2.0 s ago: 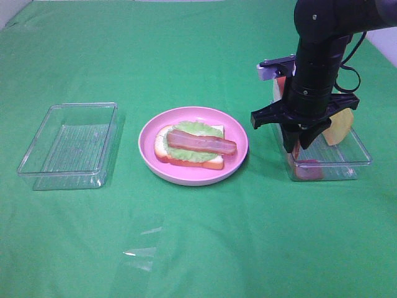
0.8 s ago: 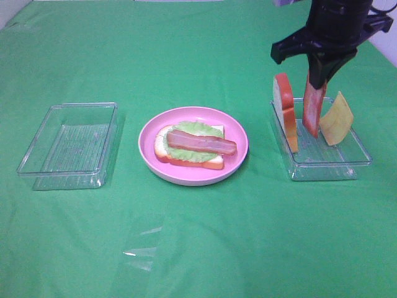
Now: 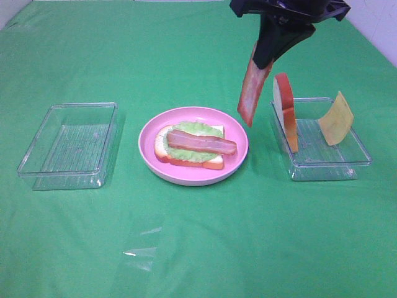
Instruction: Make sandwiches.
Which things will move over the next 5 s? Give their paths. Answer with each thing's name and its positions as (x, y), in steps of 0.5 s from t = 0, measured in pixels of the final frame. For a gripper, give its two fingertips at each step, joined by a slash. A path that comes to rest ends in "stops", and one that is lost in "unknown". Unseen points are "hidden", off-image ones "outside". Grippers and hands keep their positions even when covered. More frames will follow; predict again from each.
bacon strip: (254, 85) (179, 103) (172, 115) (182, 136) (190, 138) (193, 140) stops
black robot gripper: (260, 69)/(265, 66) (183, 85)/(189, 83) (178, 102)/(182, 100) (197, 126)/(202, 123) (204, 128)/(210, 125) (191, 99)/(224, 89) (225, 49)/(279, 39) (305, 20)/(361, 15) (337, 56)/(393, 54) (326, 101)/(379, 101) (326, 110)/(368, 109)

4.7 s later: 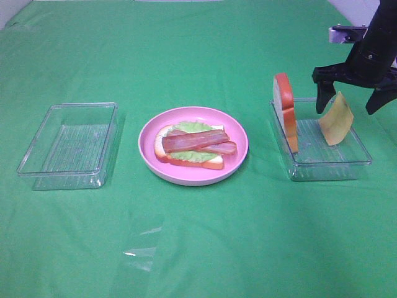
yellow cheese slice: (336, 120) (340, 114) (343, 107) (347, 97) (359, 40) (295, 11) (203, 41) (167, 104) (167, 123) (177, 135) (182, 137)
black robot gripper: (319, 114)/(370, 114) (332, 106)/(367, 106) (344, 99)/(363, 98) (355, 92)/(360, 90) outside outside outside (171, 102)/(176, 99) (172, 117)/(177, 114) (180, 130)/(185, 128) (191, 132)/(195, 129)

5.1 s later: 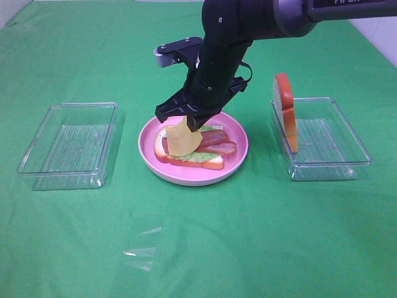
white bread slice: (285, 112) (285, 112) (285, 112) (285, 112) (285, 112) (285, 112) (285, 112) (286, 112) (292, 112) (309, 60) (280, 55)
black robot gripper: (192, 132)/(197, 129) (178, 137)/(216, 119) (176, 110)/(222, 89) (231, 65)/(283, 46) (268, 50)/(324, 37) (272, 64)/(326, 56) (263, 102)/(310, 95) (269, 110)/(303, 105) (283, 107)/(302, 103) (302, 54)/(321, 49) (275, 48)/(296, 44)

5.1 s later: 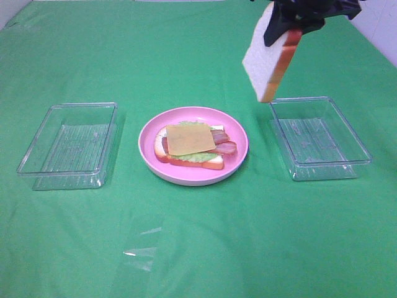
white bread slice: (272, 54) (205, 87) (183, 106) (181, 120) (192, 124) (196, 128) (199, 132) stops
black robot gripper: (267, 46)/(289, 42) (203, 79)/(224, 78) (180, 96)/(201, 95) (179, 110)/(201, 108) (186, 108)/(225, 111) (221, 99)/(268, 96) (260, 89)/(315, 78) (338, 168)/(383, 158) outside outside outside

